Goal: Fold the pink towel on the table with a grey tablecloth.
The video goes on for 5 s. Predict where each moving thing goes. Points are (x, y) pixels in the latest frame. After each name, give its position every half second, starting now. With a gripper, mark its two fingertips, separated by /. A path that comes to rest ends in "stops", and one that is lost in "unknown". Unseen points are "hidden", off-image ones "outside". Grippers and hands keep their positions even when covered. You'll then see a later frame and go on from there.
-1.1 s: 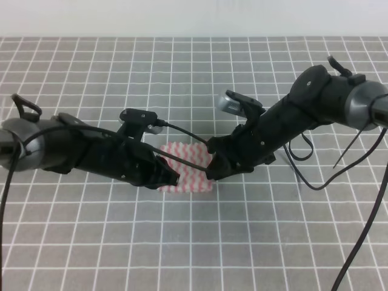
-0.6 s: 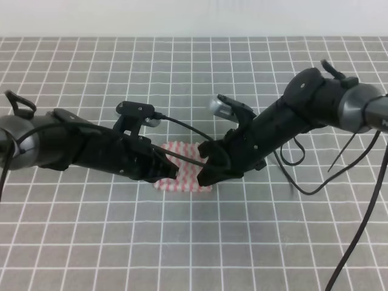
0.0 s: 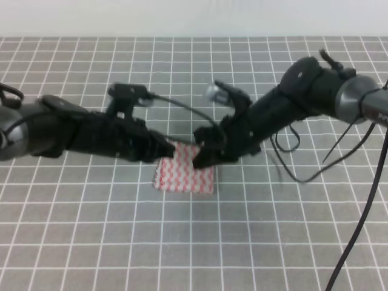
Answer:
pink and white towel: (186, 167) (186, 167) (187, 167) (192, 168) stops
left gripper: (175, 147)/(173, 155) (174, 144)/(172, 152) (167, 147)/(165, 155) (168, 157)/(168, 170) (169, 156)/(167, 169) (139, 150)/(137, 174) (95, 145)/(94, 188) (23, 178)/(29, 269) (20, 207)/(27, 261) (17, 235)/(25, 253) (16, 245)/(24, 250)
right gripper: (193, 164)/(195, 135) (202, 156)/(200, 128) (206, 143)/(205, 115) (206, 142)/(206, 112) (207, 144)/(207, 115) (239, 143)/(238, 121) (286, 141)/(286, 129) (352, 187)/(353, 177) outside outside outside

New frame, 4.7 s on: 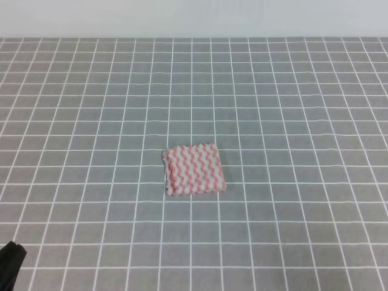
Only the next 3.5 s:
left gripper: (16, 245)/(24, 250) (16, 245)/(24, 250) (16, 245)/(24, 250) (16, 245)/(24, 250) (16, 245)/(24, 250) (5, 239)/(13, 244) outside (2, 266)/(6, 270)

